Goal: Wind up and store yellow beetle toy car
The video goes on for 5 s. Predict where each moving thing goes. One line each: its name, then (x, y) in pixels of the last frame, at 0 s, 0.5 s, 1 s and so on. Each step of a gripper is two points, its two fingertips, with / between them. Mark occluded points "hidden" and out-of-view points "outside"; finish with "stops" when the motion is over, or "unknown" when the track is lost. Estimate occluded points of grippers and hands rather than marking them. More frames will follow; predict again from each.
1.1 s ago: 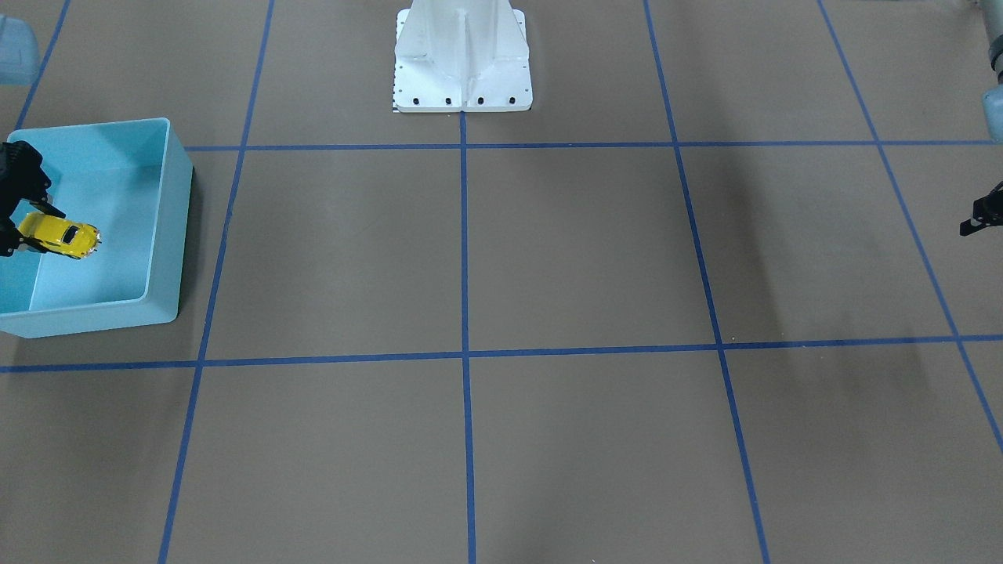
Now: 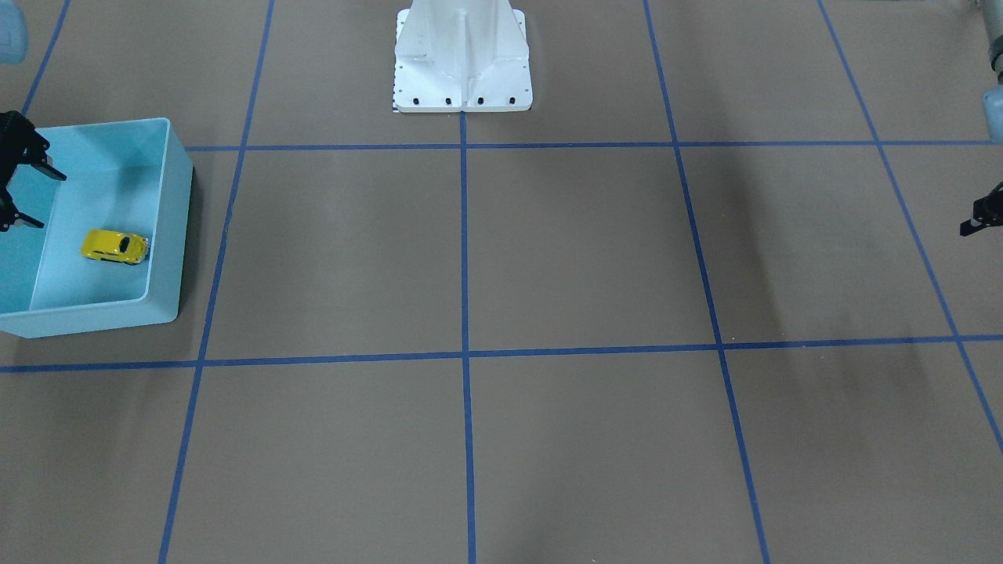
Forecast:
yellow toy car: (114, 246) (101, 250) (88, 254) (75, 258) stops
robot's left gripper: outside/(961, 233) outside/(961, 233) outside/(961, 233) outside/(961, 233) outside/(961, 233) outside/(961, 233) outside/(978, 231) outside outside outside outside
robot's right gripper: (52, 159)/(25, 210) (25, 165)/outside outside outside outside outside outside outside outside outside outside

